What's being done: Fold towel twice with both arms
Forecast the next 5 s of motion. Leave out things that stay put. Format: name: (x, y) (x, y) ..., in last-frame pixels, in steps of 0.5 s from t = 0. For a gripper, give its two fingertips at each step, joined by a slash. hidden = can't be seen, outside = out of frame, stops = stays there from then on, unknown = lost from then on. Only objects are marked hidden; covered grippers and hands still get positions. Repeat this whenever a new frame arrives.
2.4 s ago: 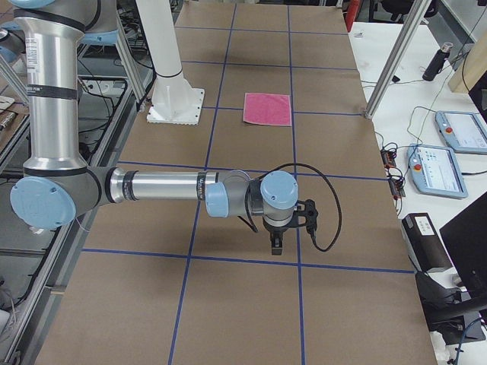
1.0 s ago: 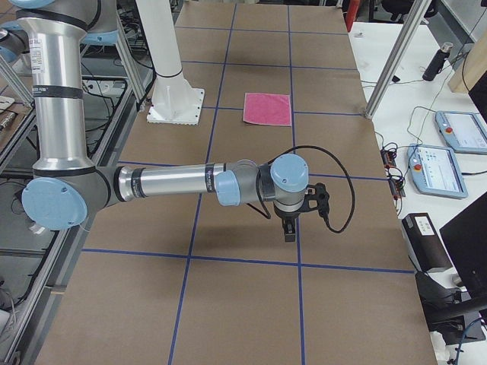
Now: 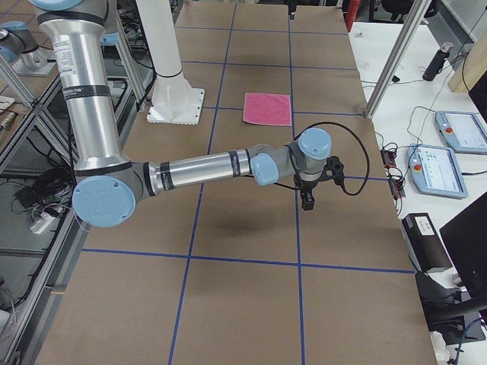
robot's left gripper: (288, 16)/(290, 21) (282, 38)/(286, 44) (276, 51)/(281, 56) (275, 53)/(280, 58) (275, 52)/(280, 58) (275, 52)/(280, 58) (275, 52)/(279, 58) (275, 52)/(280, 58) (272, 55)/(277, 61) (268, 62)/(273, 68) (262, 70)/(267, 75)
robot's right gripper: (300, 181)/(304, 204) (294, 146)/(296, 164) (278, 114)/(275, 130) (263, 102)/(257, 117) (254, 107)/(247, 120) (250, 110)/(245, 122) (250, 112)/(245, 122) (247, 115)/(247, 115) (250, 110)/(250, 110) (256, 111)/(256, 111) (257, 112)/(257, 112)

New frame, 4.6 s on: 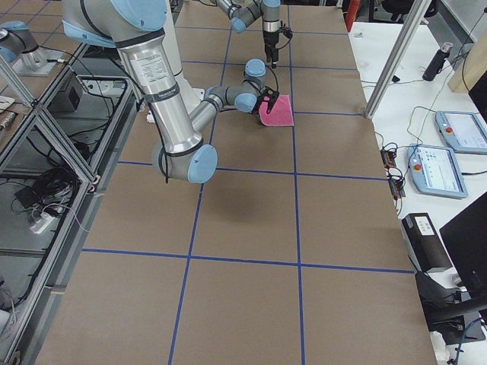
robot's left gripper: (268, 63)/(273, 68) (260, 71)/(265, 77) (250, 82)/(255, 88) (249, 89)/(254, 95) (245, 93)/(250, 98) (244, 96)/(248, 102) (245, 97)/(249, 101) (248, 98)/(248, 98) (252, 94)/(252, 94) (264, 88)/(264, 89) (273, 92)/(273, 92)
robot's right gripper: (256, 112)/(256, 112) (257, 112)/(257, 112) (257, 112)/(257, 113) (257, 113)/(257, 113) (258, 112)/(258, 112) (258, 112)/(258, 112) (258, 112)/(258, 113) (259, 113)/(259, 113) (259, 111)/(259, 111) (264, 111)/(264, 111) (274, 117)/(274, 117)

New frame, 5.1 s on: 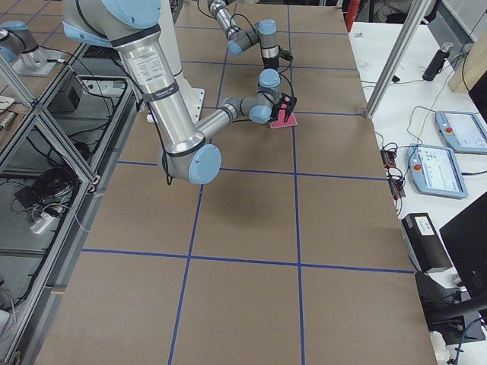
robot's left gripper: (274, 92)/(274, 92) (276, 91)/(276, 91) (276, 91)/(276, 91) (276, 91)/(277, 91) (276, 91)/(276, 91) (276, 91)/(277, 91) (275, 87)/(282, 90) (279, 80)/(290, 83) (291, 62)/(302, 65) stops
robot's right gripper: (276, 117)/(276, 117) (280, 114)/(280, 114) (284, 116)/(284, 116) (286, 116)/(286, 116) (287, 115)/(287, 115) (287, 115)/(287, 116) (291, 111)/(287, 118) (294, 104)/(286, 119) (289, 109)/(281, 122) (280, 111)/(272, 124) (278, 112)/(270, 125)

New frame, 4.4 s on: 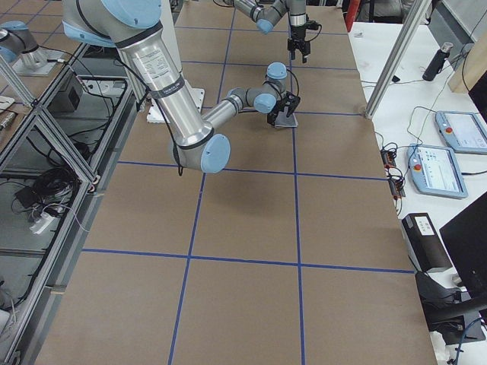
pink and grey towel: (285, 111) (285, 111) (285, 111) (285, 111) (285, 110) (280, 109) (270, 107) (260, 104) (255, 100) stops
robot's right gripper: (281, 111)/(273, 124) (278, 112)/(270, 125) (280, 113)/(273, 126) (283, 116)/(276, 128) (282, 117)/(277, 127) (279, 119)/(278, 120) (269, 108)/(269, 108) (247, 94)/(247, 95) (242, 85)/(242, 86) (244, 82)/(244, 83) (248, 81)/(245, 87)

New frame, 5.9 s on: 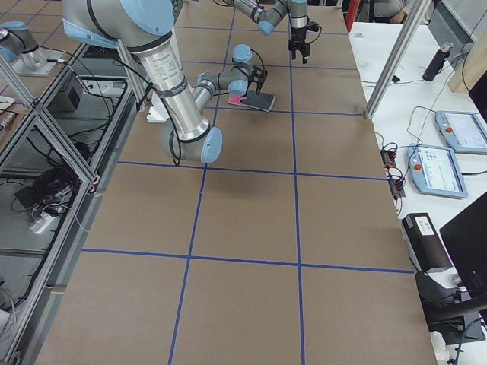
robot's right gripper: (252, 80)/(245, 94) (250, 83)/(242, 96) (248, 88)/(243, 94) (247, 91)/(244, 94) (246, 92)/(244, 95) (245, 93)/(245, 93) (239, 90)/(239, 90) (230, 91)/(230, 91) (230, 91)/(226, 96) (241, 82)/(232, 94) (262, 84)/(253, 98)

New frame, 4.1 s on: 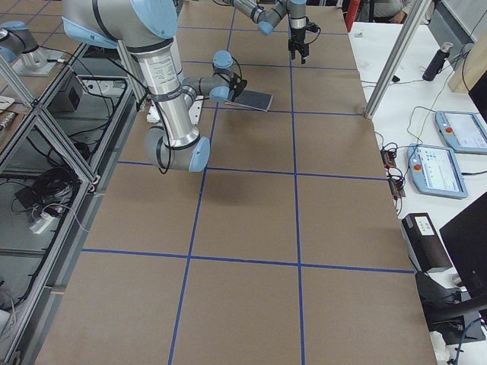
robot's left gripper: (292, 60)/(301, 64) (292, 59)/(301, 63) (282, 58)/(291, 62) (256, 68)/(263, 72) (238, 81)/(244, 85) (230, 84)/(237, 89) (228, 86)/(234, 91) (227, 89)/(231, 93) stops
robot's right gripper: (231, 89)/(226, 96) (247, 81)/(237, 94) (267, 86)/(259, 101) (278, 94)/(272, 109) stops

